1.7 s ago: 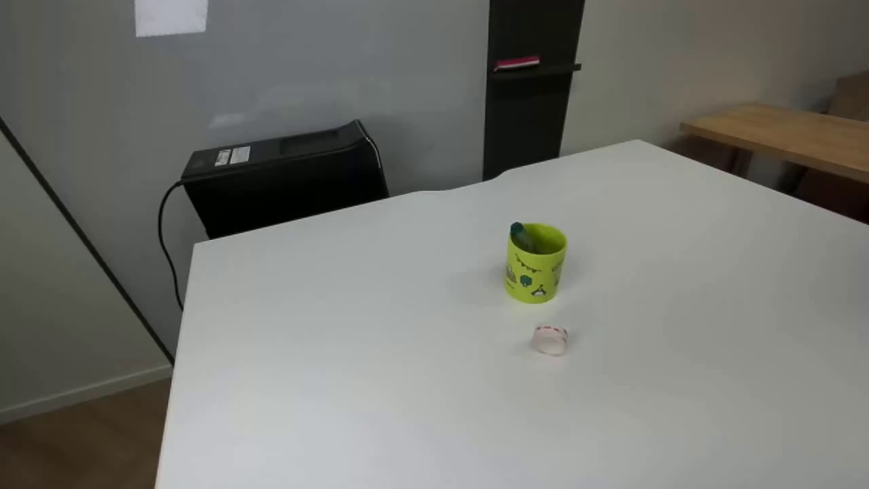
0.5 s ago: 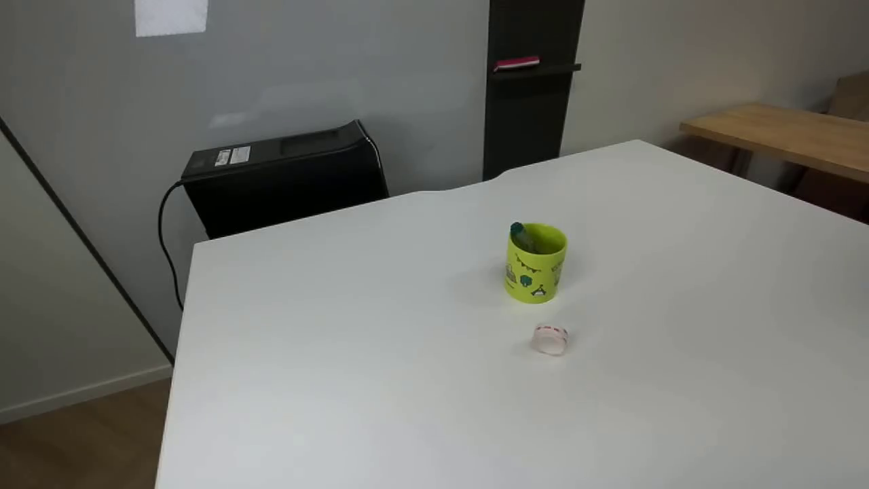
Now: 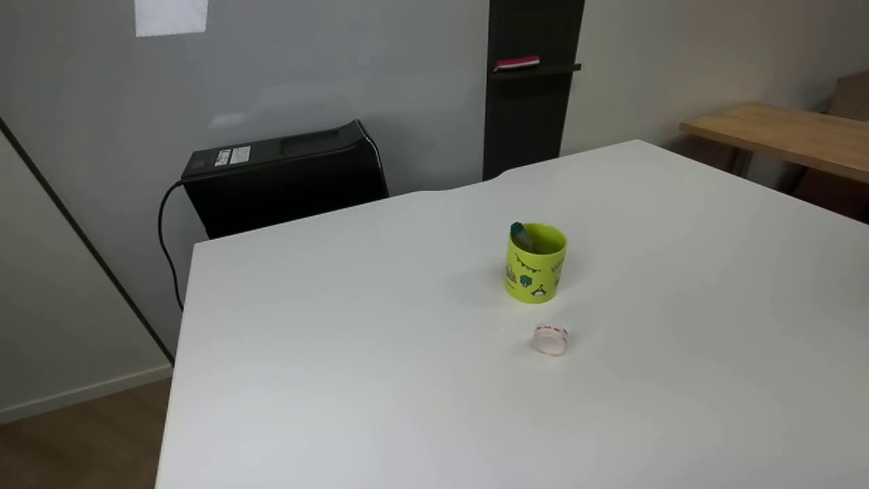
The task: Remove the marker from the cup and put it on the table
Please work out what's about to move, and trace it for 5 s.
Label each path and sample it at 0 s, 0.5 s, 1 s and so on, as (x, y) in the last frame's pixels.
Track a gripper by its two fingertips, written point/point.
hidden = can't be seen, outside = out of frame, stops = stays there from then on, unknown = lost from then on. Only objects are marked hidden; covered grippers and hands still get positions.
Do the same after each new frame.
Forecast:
gripper: outside outside outside (856, 43)/(838, 35) (810, 83)/(801, 71) (795, 86)/(784, 73) (795, 85)/(784, 72) (787, 106)/(775, 96) (738, 135)/(729, 138) (665, 159)/(660, 172) (607, 176)/(604, 196)

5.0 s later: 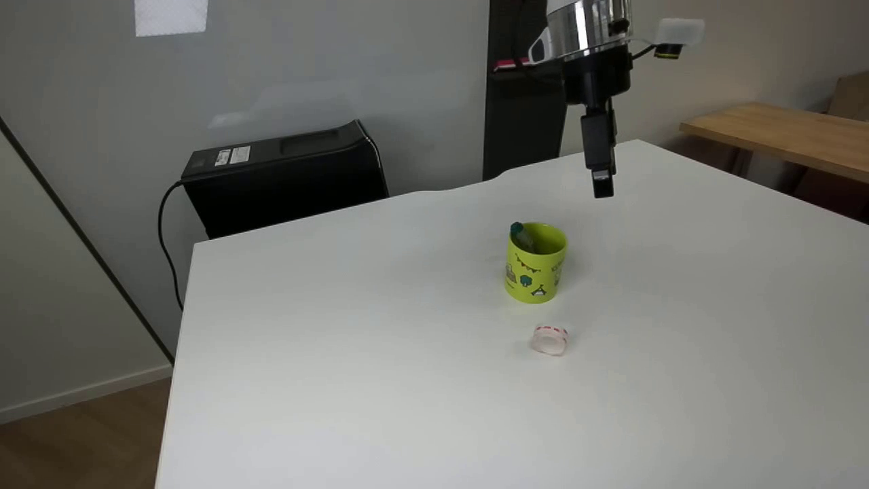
green-capped marker: (530, 254) (530, 254) (530, 254) (530, 254) (530, 254) (530, 254) (530, 252) (534, 249) (544, 247) stops
gripper: (607, 176)/(604, 196) (565, 189)/(562, 214) (543, 195)/(539, 221) (536, 199)/(529, 226) (530, 203)/(522, 231) (524, 208)/(514, 236) (521, 214)/(511, 240) (514, 223)/(510, 234) (523, 224)/(523, 224) (545, 206)/(535, 217) (569, 191)/(531, 212)

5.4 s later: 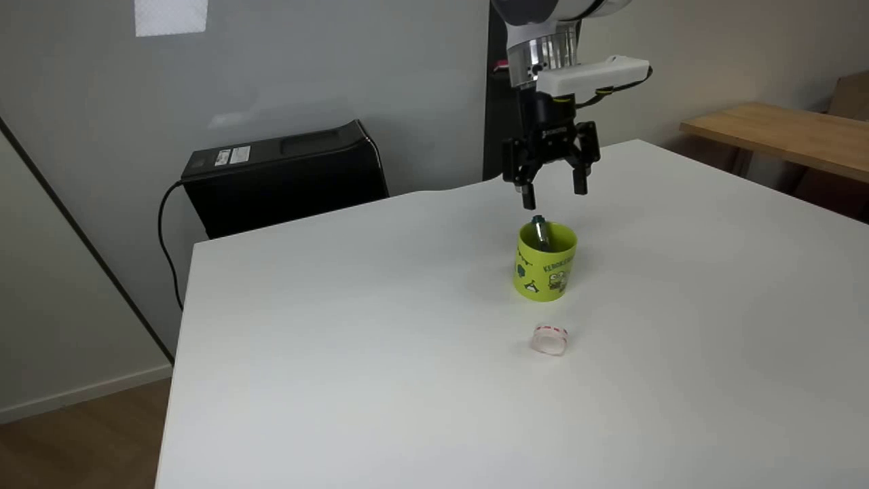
green-capped marker: (546, 249) (546, 249) (546, 249) (554, 249) (544, 236) (536, 212) (558, 180) (594, 172) (604, 182) stops
gripper: (579, 195)/(532, 210) (582, 202)/(533, 212) (574, 214)/(535, 221) (560, 223)/(549, 225) (552, 220)/(545, 222) (537, 181)/(529, 182) (564, 145)/(556, 146) (610, 140)/(602, 141) (615, 156)/(608, 159) (617, 167)/(610, 170) (616, 169)/(609, 172)

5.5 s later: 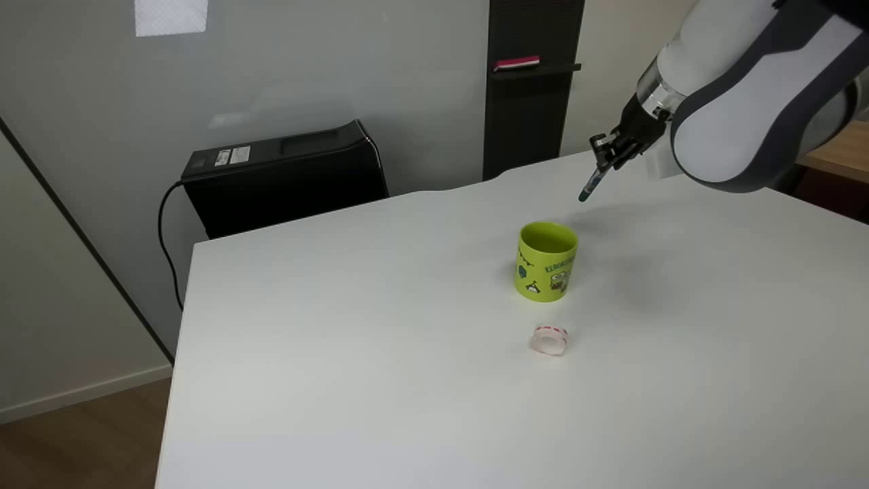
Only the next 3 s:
green-capped marker: (597, 178) (600, 197) (602, 219) (605, 246) (615, 243) stops
gripper: (610, 165)/(603, 167) (607, 183)/(600, 184) (621, 206)/(611, 208) (642, 218)/(605, 225) (660, 220)/(609, 228) (682, 207)/(632, 213) (700, 201)/(655, 208)

